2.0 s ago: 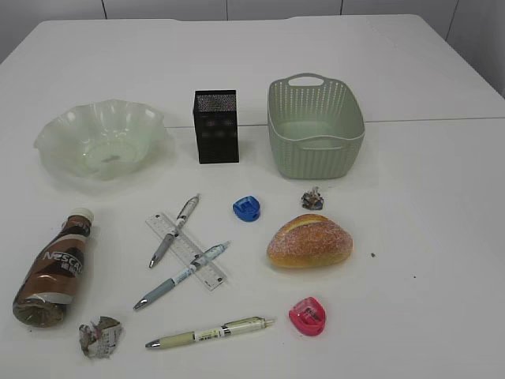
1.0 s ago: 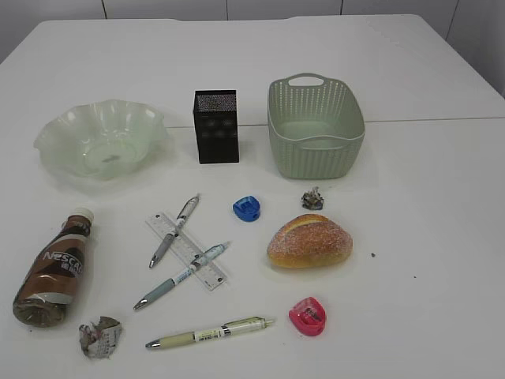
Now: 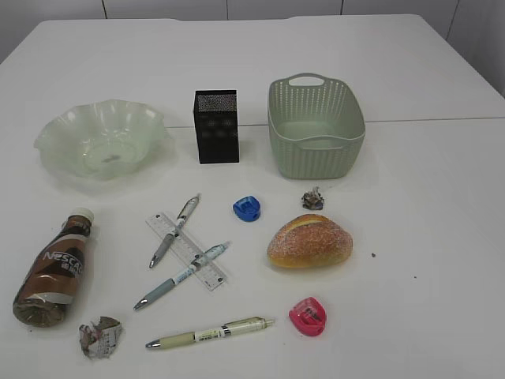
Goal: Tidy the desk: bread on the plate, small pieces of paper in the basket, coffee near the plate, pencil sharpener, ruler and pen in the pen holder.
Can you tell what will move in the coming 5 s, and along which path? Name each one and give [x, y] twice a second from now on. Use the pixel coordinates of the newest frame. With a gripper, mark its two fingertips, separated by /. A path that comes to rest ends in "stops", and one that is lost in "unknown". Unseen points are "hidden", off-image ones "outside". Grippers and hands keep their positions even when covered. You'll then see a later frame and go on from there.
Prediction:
sugared bread roll: [309, 242] [309, 242] [309, 242] [309, 242] [309, 242] [309, 242] [309, 242] [309, 242] [309, 242] [309, 245] [301, 233]
robot's right gripper: outside outside [451, 154]/[491, 148] [406, 182]/[446, 182] [332, 183]/[349, 156] [333, 220]/[344, 191] [330, 227]/[340, 197] [322, 229]/[335, 194] [325, 240]/[336, 205] [327, 251]/[338, 216] [326, 262]/[336, 229]

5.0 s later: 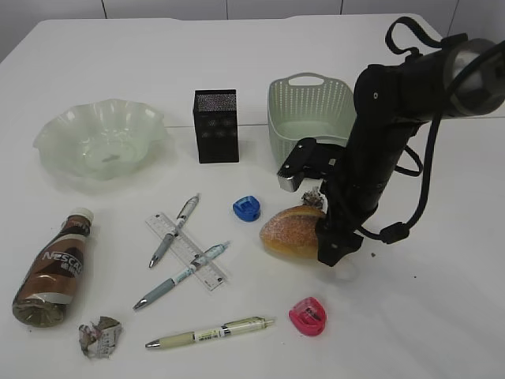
sugared bread roll: [301, 233] [302, 228] [301, 225] [303, 233] [289, 222] [230, 201] [196, 145] [209, 127] [214, 127] [214, 134] [211, 130]
robot's left gripper: outside outside outside outside outside outside outside outside [70, 216]/[87, 206] [131, 162]/[141, 146] [139, 136]/[152, 110]
robot's right gripper: [326, 262]/[336, 229] [319, 252]/[330, 219] [316, 244]/[324, 223] [317, 246]/[323, 234] [301, 234]/[312, 228] [241, 215]/[254, 215] [214, 164]/[224, 164] [222, 146]/[231, 146] [230, 153]/[239, 154] [229, 152]/[238, 153] [226, 148]/[235, 150]

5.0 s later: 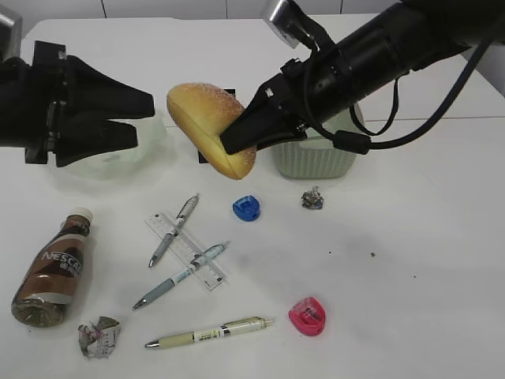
sugared bread roll: [211, 130] [211, 130] [211, 130] [212, 130] [215, 130] [217, 132] [217, 133] [213, 136] [207, 141] [184, 144] [110, 152]
robot's left gripper: [139, 136]/[152, 110] [163, 118]/[175, 81] [172, 118]/[181, 79] [183, 118]/[192, 80] [205, 122]/[215, 89] [209, 113]/[213, 101] [209, 114]/[213, 102] [211, 113]/[214, 101] [198, 120]/[201, 108] [186, 125]/[190, 114] [120, 144]/[128, 139]
robot's right gripper: [226, 148]/[235, 150] [225, 147]/[234, 150] [225, 147]/[234, 150] [225, 147]/[234, 150] [227, 148]/[237, 150] [228, 148]/[237, 150] [217, 142]/[245, 154] [217, 141]/[245, 155] [235, 115]/[263, 131] [282, 141]/[308, 142] [303, 154]/[329, 150]

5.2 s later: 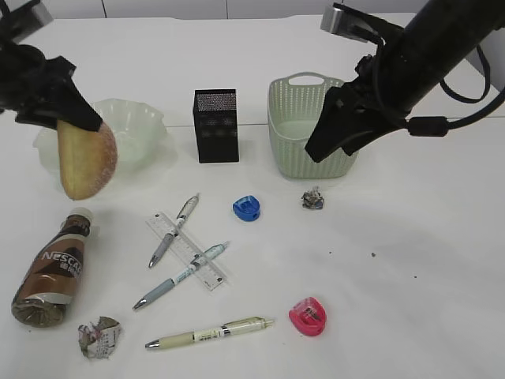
sugared bread roll: [86, 154] [37, 103] [62, 122] [96, 137] [107, 140] [116, 137] stops
robot's left gripper: [90, 129]/[99, 126] [30, 73]/[44, 72] [59, 95]/[72, 95] [89, 111]/[109, 111] [84, 104]/[119, 104] [80, 75]/[115, 74] [62, 48]/[95, 46] [62, 44]/[95, 41] [25, 4]/[60, 1] outside outside
robot's right gripper: [312, 157]/[338, 151] [325, 160]/[353, 153] [336, 164]/[367, 157] [336, 164]/[368, 157] [337, 164]/[369, 157] [337, 164]/[369, 157] [337, 164]/[369, 158] [335, 162]/[371, 159] [338, 193]/[375, 191] [333, 176]/[371, 174] [324, 181]/[361, 174]

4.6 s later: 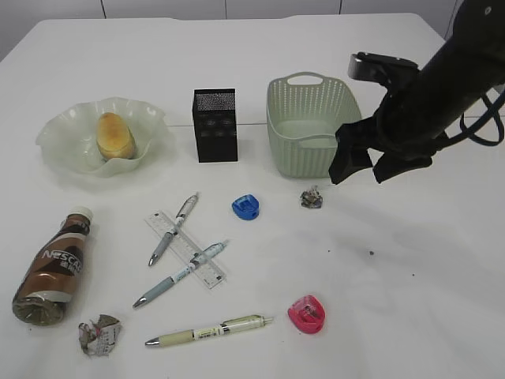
small crumpled paper ball: [312, 199] [312, 199] [312, 199] [312, 199] [312, 199] [312, 199] [312, 199] [313, 199] [323, 203] [333, 207] [340, 134]
robot's right gripper: [333, 179]/[371, 177] [310, 174]/[346, 164] [298, 186]/[332, 177] [295, 202]/[329, 193] [295, 199]/[328, 190] [295, 201]/[328, 193] [300, 204]/[324, 198] [311, 201]/[312, 200] [311, 217]/[311, 217] [328, 206]/[328, 206] [348, 119]/[348, 119]

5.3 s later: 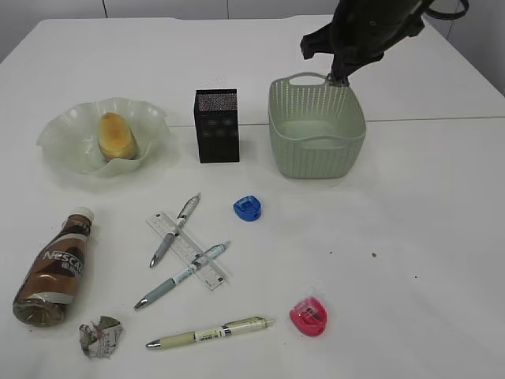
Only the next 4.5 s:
small crumpled paper ball: [337, 79] [320, 88] hidden hidden hidden hidden hidden hidden hidden hidden
robot's right gripper: [338, 74]/[338, 74] [315, 86]/[321, 85] [301, 98]/[325, 91] [327, 109]/[354, 102] [301, 88]/[329, 85] [265, 73]/[301, 69] [135, 150]/[185, 133] [43, 300]/[95, 267] [44, 332]/[83, 296] [49, 335]/[87, 295]

